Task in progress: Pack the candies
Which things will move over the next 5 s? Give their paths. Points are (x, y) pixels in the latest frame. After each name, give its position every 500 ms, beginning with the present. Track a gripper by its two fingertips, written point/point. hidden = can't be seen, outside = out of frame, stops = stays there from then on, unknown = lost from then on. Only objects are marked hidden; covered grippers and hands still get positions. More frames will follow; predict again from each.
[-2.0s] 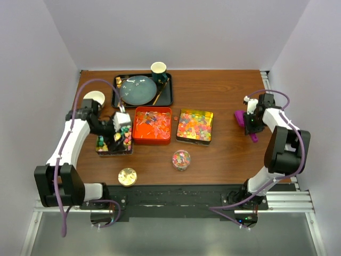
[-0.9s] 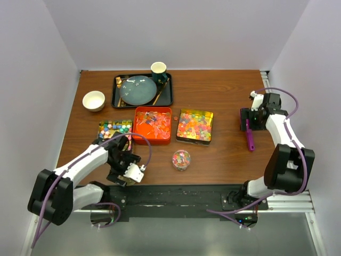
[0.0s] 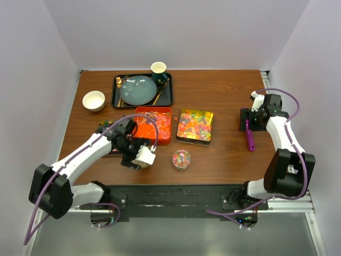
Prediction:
gold jar lid: (142, 161) (169, 148) (178, 155) (182, 159) (182, 160) (183, 157) (183, 156) (183, 156) (188, 157) stops
glass jar of candies: (181, 160) (181, 160) (181, 161) (181, 162) (182, 162) (183, 160) (183, 159) (183, 159) (188, 159) stops
robot's left gripper: (144, 150)/(137, 166) (172, 139)/(165, 155) (182, 146)/(175, 160) (183, 150)/(176, 164) (184, 148)/(177, 165) (175, 144)/(170, 162) (165, 152)/(171, 170) (171, 155)/(177, 173) (182, 153)/(188, 170) (185, 150)/(190, 166) (185, 150)/(190, 165)
robot's right gripper: (240, 129)/(254, 129) (239, 128)/(254, 128) (237, 128)/(254, 129) (236, 127)/(253, 129) (235, 127)/(252, 129) (235, 128)/(252, 129) (243, 105)/(262, 101) (222, 120)/(235, 110) (211, 147)/(217, 130) (200, 164)/(197, 146) (191, 160)/(188, 142)

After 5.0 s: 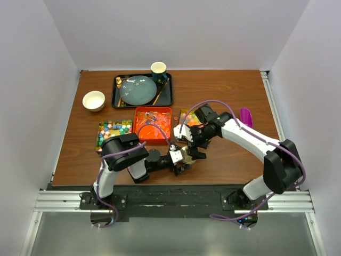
robot's right gripper: (191, 159)/(188, 142) (193, 164)/(190, 147) (207, 176)/(204, 158) (194, 159)/(191, 142) (196, 163)/(192, 147) (207, 174)/(203, 157) (195, 158)/(193, 141) (195, 161)/(190, 145) (205, 169)/(199, 152) (207, 171)/(203, 153) (194, 159)/(189, 141)

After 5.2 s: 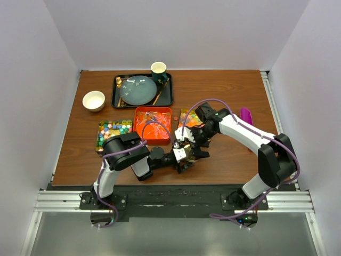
robot's left gripper: (188, 147)/(194, 163) (189, 147)/(194, 163) (189, 147)/(194, 163) (188, 147)/(194, 163) (189, 148)/(194, 163) (189, 148)/(194, 163) (189, 148)/(194, 163) (189, 148)/(194, 163) (189, 148)/(194, 163) (181, 150)/(186, 167) (168, 138)/(176, 154)
robot's right gripper: (195, 159)/(189, 143) (196, 161)/(189, 144) (194, 160)/(189, 146) (191, 160)/(193, 145) (203, 155)/(208, 139) (200, 159)/(193, 143) (198, 157)/(188, 142) (197, 159)/(188, 146) (194, 160)/(191, 145) (193, 161)/(194, 145) (203, 142)/(211, 128)

